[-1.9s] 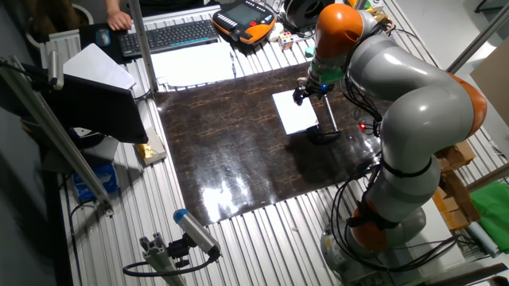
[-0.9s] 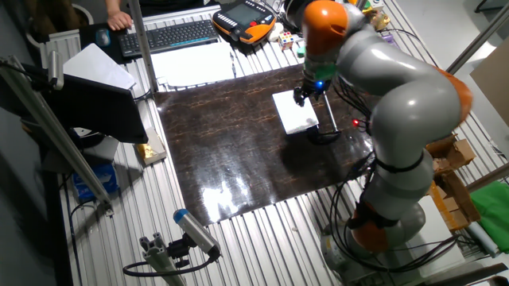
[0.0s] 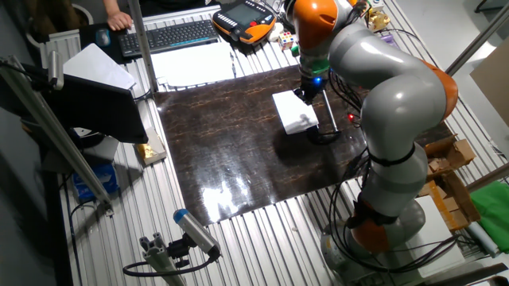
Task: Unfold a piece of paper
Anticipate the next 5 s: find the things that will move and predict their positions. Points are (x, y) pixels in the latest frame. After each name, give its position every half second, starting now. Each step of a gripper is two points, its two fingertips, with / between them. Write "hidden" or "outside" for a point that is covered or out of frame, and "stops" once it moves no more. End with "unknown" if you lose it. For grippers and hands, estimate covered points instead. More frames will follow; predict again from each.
gripper: (308, 103)/(308, 103) (308, 103)/(308, 103) (308, 103)/(308, 103) (308, 103)/(308, 103) (309, 105)/(318, 105) (306, 111)/(322, 112) (306, 117)/(321, 117) (308, 119)/(323, 120) (309, 121)/(322, 121) (310, 122)/(320, 122) (312, 122)/(316, 122)

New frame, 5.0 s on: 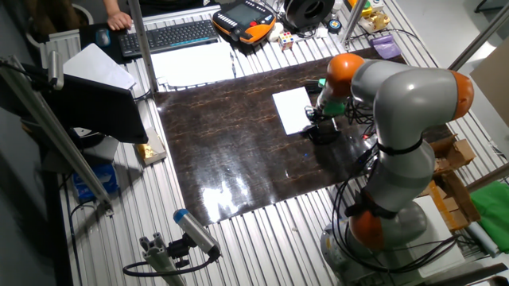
white sheet of paper: (294, 110) (293, 109) (290, 110) (289, 109) (289, 109) (289, 109) (289, 110) (284, 110) (278, 111) (275, 114) (274, 115)
gripper: (312, 122)/(317, 122) (312, 120)/(312, 120) (304, 115)/(304, 115) (296, 113)/(296, 113) (289, 114)/(289, 114) (289, 115)/(289, 115) (286, 114)/(286, 114) (274, 115)/(274, 115) (264, 118)/(264, 118) (260, 117)/(269, 119) (262, 121)/(267, 122)

